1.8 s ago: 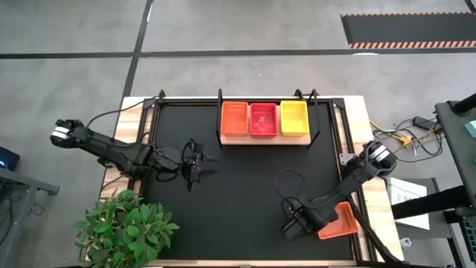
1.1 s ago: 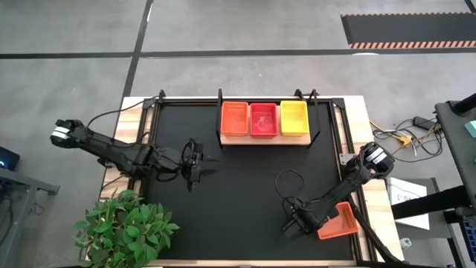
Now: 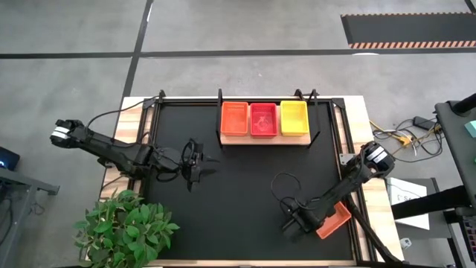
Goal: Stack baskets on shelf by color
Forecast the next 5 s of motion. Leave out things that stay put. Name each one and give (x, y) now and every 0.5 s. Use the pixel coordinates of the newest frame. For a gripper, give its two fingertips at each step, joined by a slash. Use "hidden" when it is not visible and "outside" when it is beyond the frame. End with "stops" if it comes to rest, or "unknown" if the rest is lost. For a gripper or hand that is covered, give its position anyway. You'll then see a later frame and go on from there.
orange plastic basket: (330, 218) (318, 205) (295, 197) (271, 180) (256, 155) (241, 130) (234, 118) stops
left gripper: (218, 171)/(220, 162) (218, 171)/(220, 162) (219, 171)/(221, 161) (218, 167)/(219, 157) (216, 160)/(216, 150) (214, 153)/(213, 143) (218, 149)/(217, 139) (228, 148)/(227, 137) (237, 146)/(238, 136) (242, 142)/(242, 133) (241, 136)/(242, 127)
right gripper: (314, 225)/(317, 223) (307, 217)/(310, 216) (290, 210)/(292, 208) (271, 192)/(273, 190) (260, 166)/(261, 163) (248, 140)/(248, 136) (248, 132)/(248, 128) (259, 139)/(259, 137) (269, 147)/(269, 145) (274, 152)/(274, 149) (274, 152)/(274, 151)

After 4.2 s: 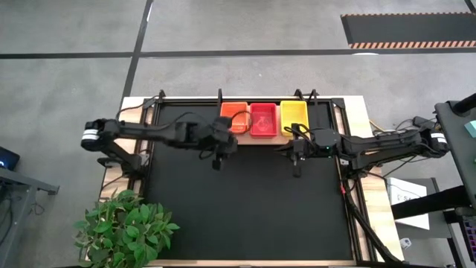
left gripper: (242, 146)/(242, 136) (241, 139)/(242, 130) (241, 132)/(242, 124) (241, 128)/(242, 123) stops

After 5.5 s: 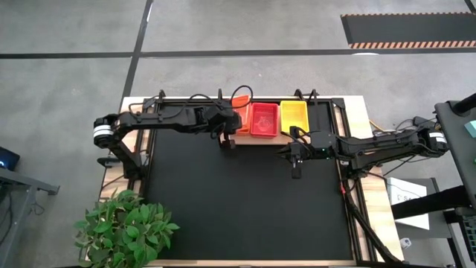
left gripper: (240, 128)/(241, 125) (239, 128)/(239, 125) (241, 132)/(242, 125) (248, 134)/(249, 126) (249, 143)/(249, 133) (236, 150)/(237, 141) (225, 148)/(226, 138) (222, 148)/(224, 137) (222, 149)/(224, 137) (222, 149)/(225, 137) (218, 140)/(219, 130)
right gripper: (274, 154)/(274, 152) (274, 153)/(274, 152) (274, 153)/(274, 152) (274, 153)/(274, 152) (265, 149)/(265, 148) (246, 138)/(246, 136) (236, 131)/(236, 128) (235, 129)/(235, 126) (238, 131)/(238, 128) (247, 133)/(247, 130) (262, 140)/(262, 137)

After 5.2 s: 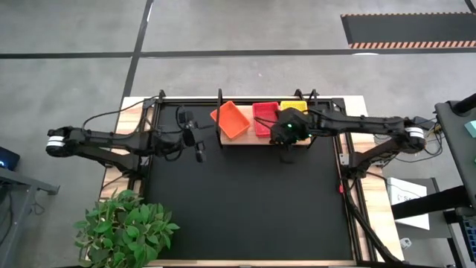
left gripper: (215, 135)/(215, 125) (211, 126)/(210, 122) (215, 119)/(213, 114) (217, 114)/(217, 110) stops
right gripper: (269, 144)/(269, 141) (274, 147)/(274, 144) (273, 146)/(273, 143) (263, 139)/(263, 136) (245, 114)/(245, 110) (233, 105)/(234, 100) (232, 103)/(234, 99) (235, 103)/(236, 100) (230, 113)/(231, 109) (234, 117)/(234, 114) (237, 122)/(237, 118)

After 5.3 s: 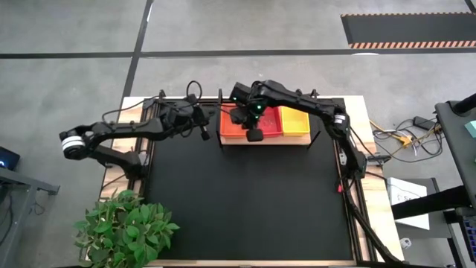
left gripper: (218, 113)/(217, 109) (218, 127)/(217, 123) (218, 128)/(217, 124) (220, 134)/(220, 131) (205, 158)/(205, 155) (202, 162)/(202, 161) (213, 162)/(213, 160) (221, 156)/(220, 154) (224, 145)/(223, 142) (208, 153)/(208, 152) (198, 155)/(198, 154)
right gripper: (239, 125)/(239, 121) (255, 126)/(255, 123) (253, 129)/(253, 126) (254, 135)/(254, 132) (273, 152)/(273, 150) (274, 155)/(274, 153) (268, 152)/(268, 150) (260, 155)/(260, 153) (259, 156)/(259, 154) (274, 153)/(274, 151) (292, 152)/(292, 150)

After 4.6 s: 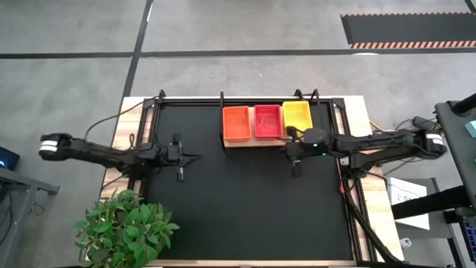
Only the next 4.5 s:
left gripper: (204, 156)/(204, 155) (196, 155)/(196, 153) (196, 153)/(196, 152) (198, 156)/(198, 155) (201, 160)/(201, 159) (202, 165)/(202, 163) stops
right gripper: (277, 152)/(277, 150) (295, 152)/(295, 150) (306, 151)/(306, 149) stops

